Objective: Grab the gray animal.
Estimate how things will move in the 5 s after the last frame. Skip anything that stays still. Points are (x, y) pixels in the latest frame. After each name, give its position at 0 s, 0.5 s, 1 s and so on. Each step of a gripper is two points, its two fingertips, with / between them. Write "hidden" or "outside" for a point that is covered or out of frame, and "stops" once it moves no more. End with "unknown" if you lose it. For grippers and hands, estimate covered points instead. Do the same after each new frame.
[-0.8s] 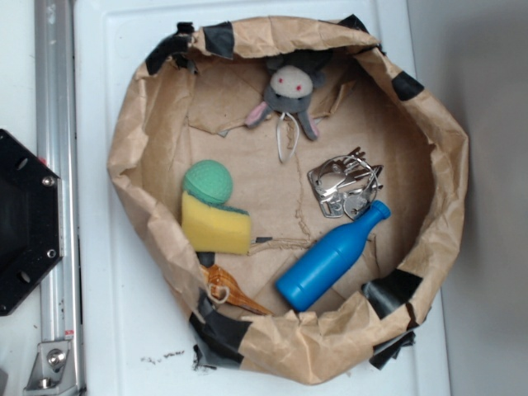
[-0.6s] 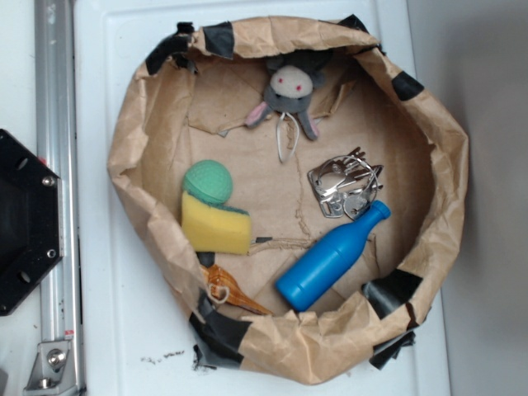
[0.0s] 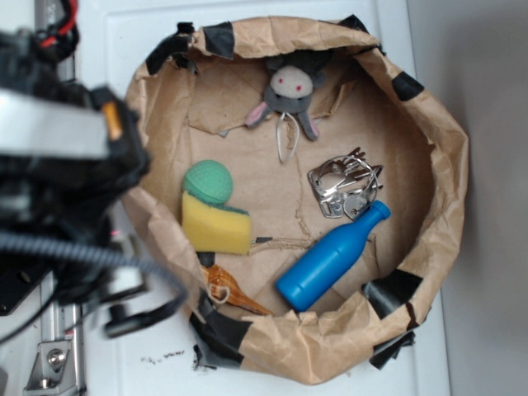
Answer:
robot's right gripper: (89, 136)/(123, 250) (197, 104)/(266, 162) (207, 95)/(288, 131) (210, 93)/(291, 129) (220, 120)/(286, 158) (274, 110)/(342, 144) (256, 74)/(323, 110) (232, 45)/(298, 87) (254, 53)/(318, 90) (309, 64)/(358, 94) (294, 83)/(338, 115)

